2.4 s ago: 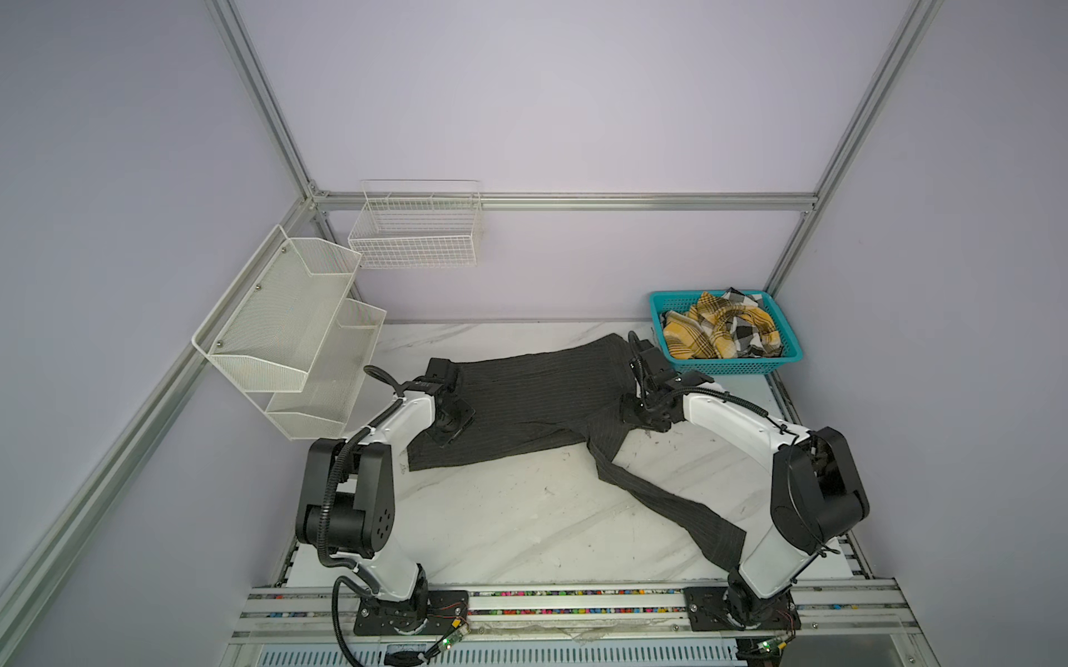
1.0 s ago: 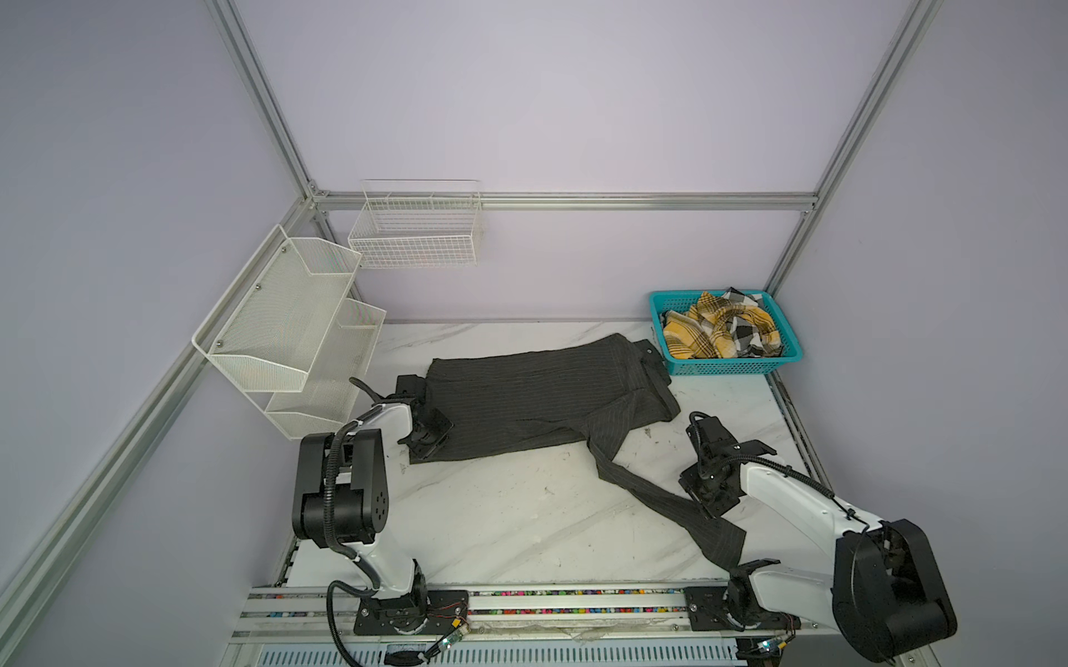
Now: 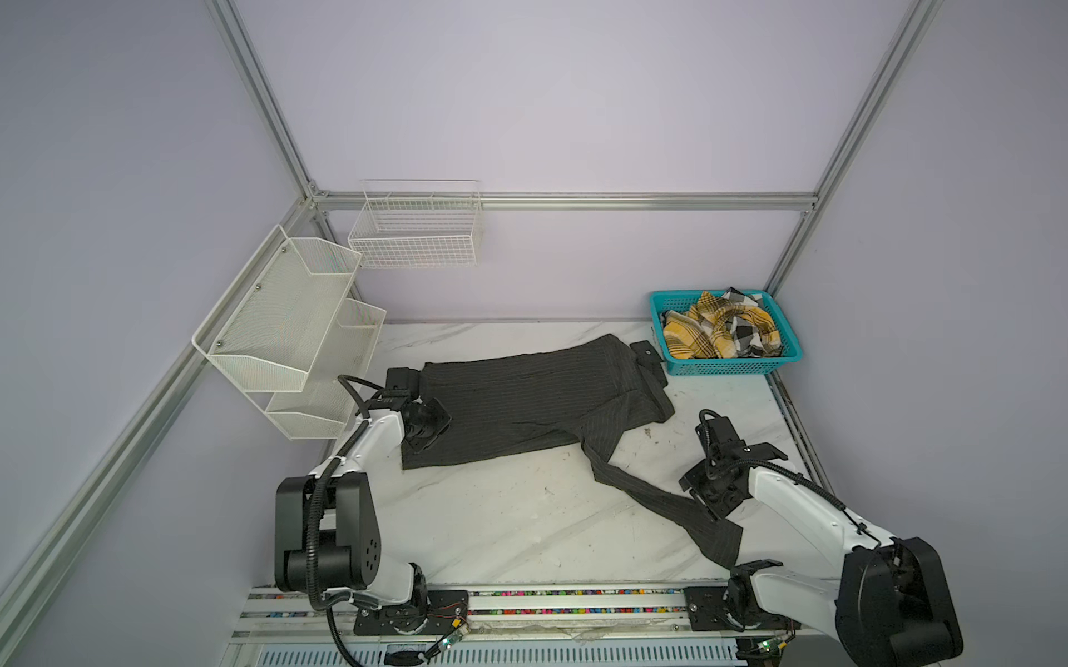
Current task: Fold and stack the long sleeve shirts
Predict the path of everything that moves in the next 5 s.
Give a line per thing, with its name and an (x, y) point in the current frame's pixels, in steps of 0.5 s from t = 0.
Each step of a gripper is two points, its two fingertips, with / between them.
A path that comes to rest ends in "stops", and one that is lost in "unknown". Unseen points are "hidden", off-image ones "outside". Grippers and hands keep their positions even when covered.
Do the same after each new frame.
dark gray long sleeve shirt: (554, 419) (547, 413) (535, 404) stops
robot's left gripper: (446, 433)/(452, 426) (449, 428)/(456, 422) (411, 416)/(428, 394) (418, 429)/(433, 408) (441, 448)/(454, 434) (446, 450)/(459, 436) (455, 448)/(465, 437) (461, 443)/(461, 443) (441, 459)/(465, 429) (469, 467)/(481, 434) (472, 464)/(481, 440)
robot's right gripper: (687, 491)/(703, 510) (678, 436)/(678, 436) (502, 373)/(502, 373) (514, 405)/(538, 396) (562, 425)/(582, 422) (560, 428)/(580, 427) (564, 425)/(584, 425) (573, 424)/(592, 425) (580, 424)/(601, 427) (582, 422)/(602, 424) (598, 427)/(623, 432)

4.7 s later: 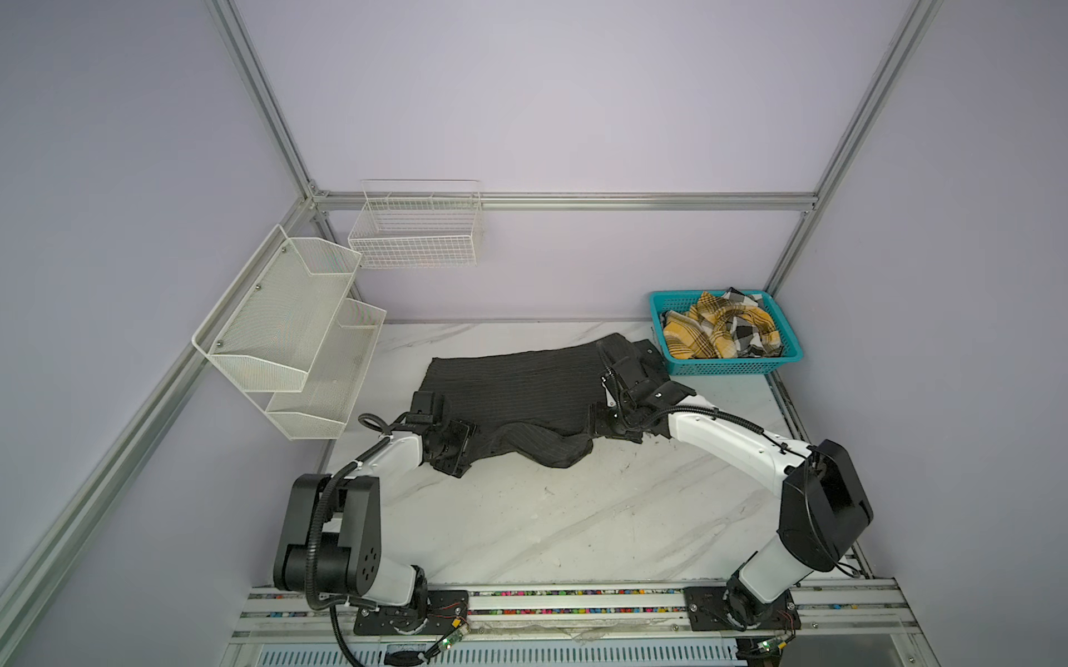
dark gray long sleeve shirt: (537, 404) (537, 404) (537, 400) (537, 400) (537, 400) (537, 400) (537, 400) (540, 406) (545, 426) (549, 440) (549, 440)
robot's left gripper: (471, 464)/(480, 434) (473, 457)/(477, 446) (449, 387)/(449, 387) (434, 412)/(434, 412) (433, 423)/(433, 423) (423, 451)/(437, 436) (418, 419)/(422, 415) (446, 442)/(446, 442) (435, 479)/(436, 479) (428, 370)/(454, 355) (436, 394)/(463, 382)
robot's right gripper: (587, 426)/(609, 429) (610, 415)/(631, 423) (617, 382)/(617, 382) (603, 386)/(603, 386) (598, 375)/(607, 383) (589, 398)/(604, 405) (599, 394)/(612, 399) (604, 422)/(616, 425) (621, 457)/(638, 462) (609, 370)/(628, 376) (633, 372)/(653, 376)

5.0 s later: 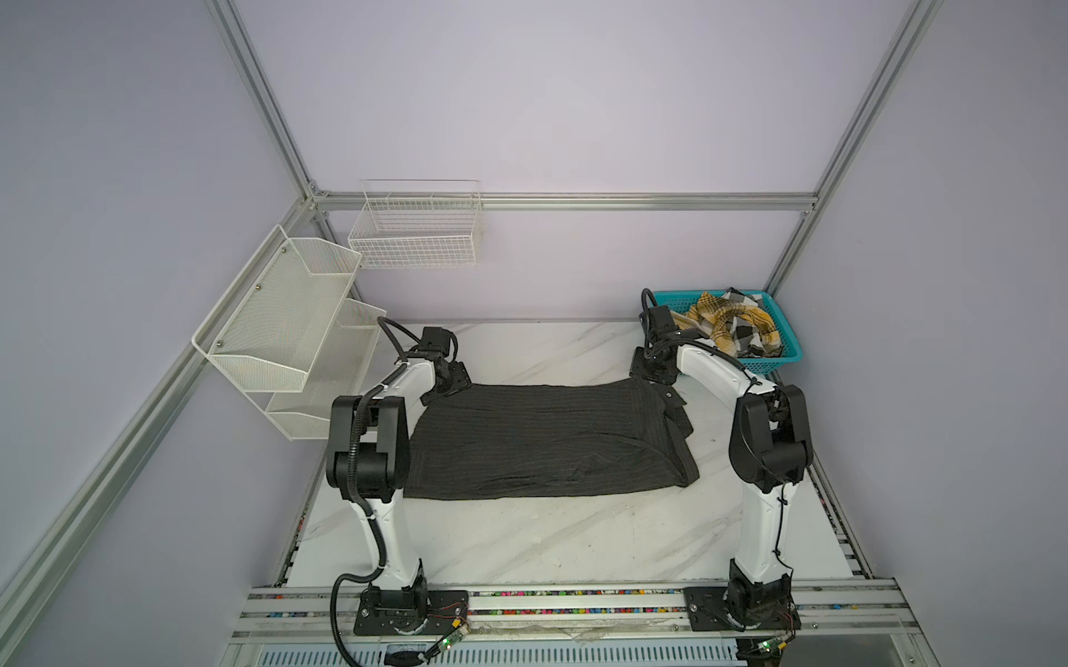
robot's left gripper: (436, 394)/(463, 382) (435, 379)/(460, 370) (444, 377)/(455, 373) (443, 382)/(447, 380) (447, 380)/(447, 380) (447, 359)/(447, 359) (445, 363)/(445, 363) (443, 369)/(443, 369) (435, 376)/(435, 376) (423, 419)/(423, 419) (406, 456)/(429, 439)
robot's right gripper: (633, 372)/(653, 376) (628, 385)/(643, 386) (627, 384)/(642, 386) (624, 383)/(639, 386) (625, 377)/(642, 381) (628, 364)/(641, 367) (631, 372)/(640, 374) (637, 379)/(637, 379) (642, 365)/(642, 365) (643, 418)/(643, 418) (629, 412)/(649, 417)

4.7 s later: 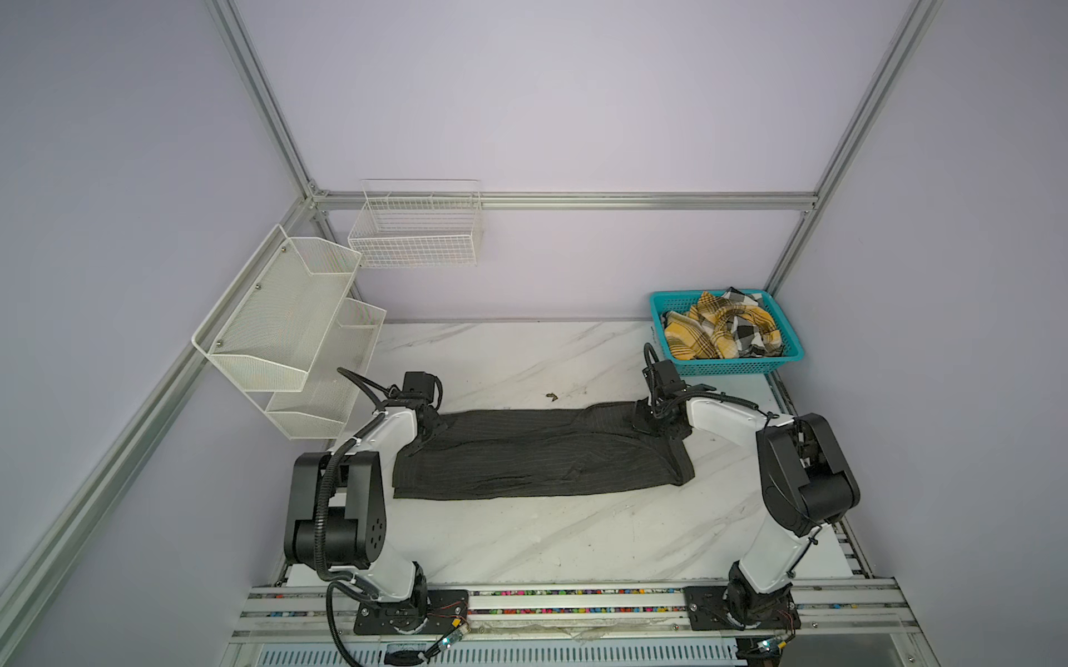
robot's left gripper: (422, 437)/(423, 436) (401, 447)/(420, 431) (448, 439)/(448, 438) (440, 444)/(440, 444) (440, 444)/(440, 444) (438, 444)/(438, 444) (435, 443)/(436, 443) (430, 428)/(439, 422) (454, 420)/(465, 412) (475, 450)/(485, 440) (474, 455)/(485, 444)
robot's right gripper: (641, 427)/(641, 427) (641, 371)/(662, 378) (652, 380)/(672, 386) (657, 382)/(659, 383) (650, 367)/(660, 369) (659, 397)/(672, 400) (661, 373)/(661, 373) (632, 313)/(632, 313) (614, 364)/(637, 367) (642, 390)/(645, 390) (631, 385)/(651, 388)

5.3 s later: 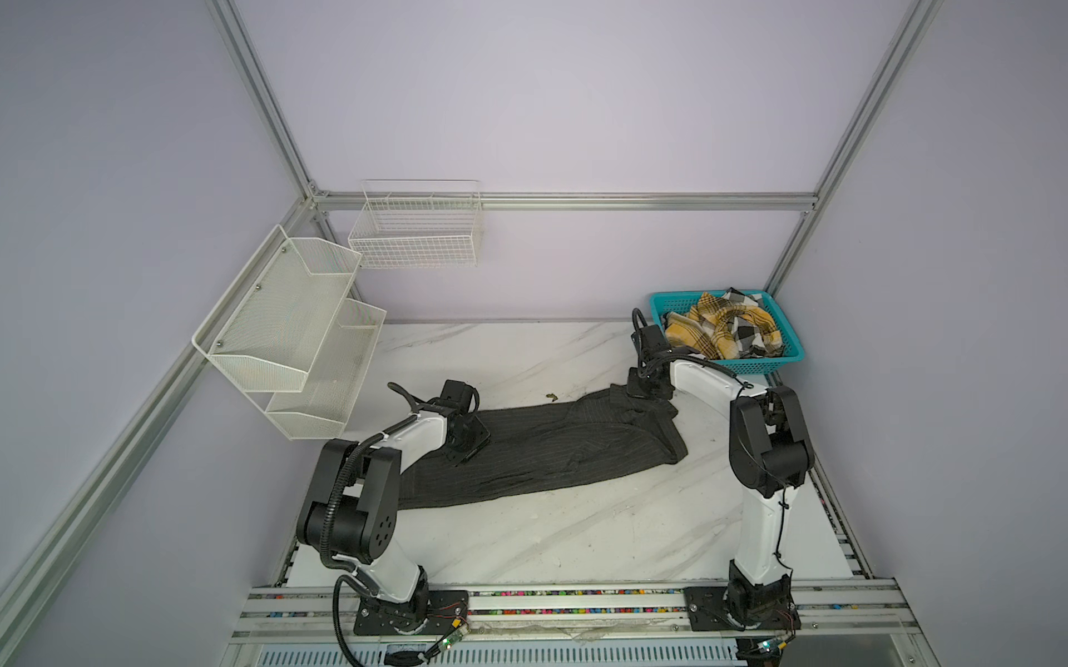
robot's left gripper: (474, 455)/(485, 445) (472, 455)/(482, 448) (470, 455)/(481, 448) (464, 400)/(489, 385) (495, 334)/(525, 340) (530, 336)/(543, 341) (546, 335)/(546, 335) (506, 298)/(506, 298) (488, 328)/(488, 328) (475, 355)/(476, 355) (516, 317)/(516, 317)
robot's right gripper: (642, 392)/(642, 392) (679, 310)/(679, 310) (681, 290)/(681, 290) (585, 295)/(585, 295) (565, 328)/(565, 328) (561, 340)/(561, 340) (563, 334)/(572, 331) (611, 398)/(623, 401) (607, 413)/(614, 415) (598, 413)/(612, 418) (585, 410)/(605, 417)

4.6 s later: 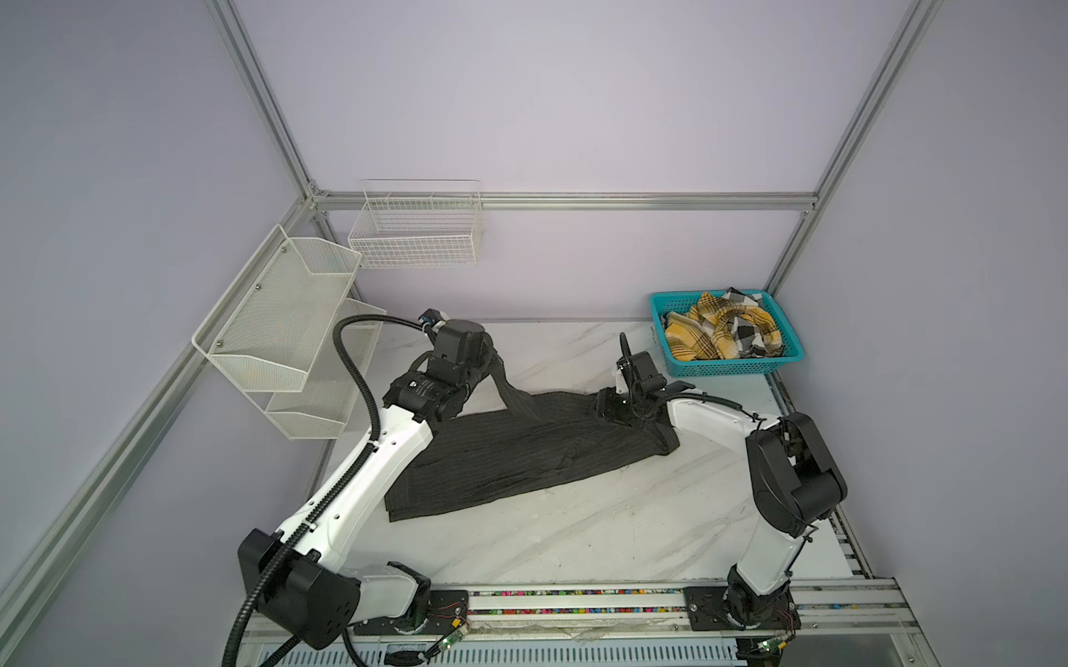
robot's left gripper: (483, 351)/(483, 351) (516, 316)/(516, 316) (501, 311)/(501, 311) (485, 346)/(486, 346) (432, 421)/(432, 421) (427, 438)/(427, 437) (414, 476)/(430, 458) (417, 469)/(425, 460) (455, 467)/(457, 466) (434, 454)/(449, 441) (439, 469)/(453, 457)
robot's right gripper: (589, 410)/(605, 415) (595, 403)/(614, 412) (595, 395)/(606, 406) (603, 392)/(609, 400) (602, 398)/(606, 402) (603, 398)/(607, 402) (598, 394)/(612, 402) (615, 423)/(632, 428) (624, 412)/(636, 416) (622, 407)/(633, 411) (611, 401)/(621, 404)

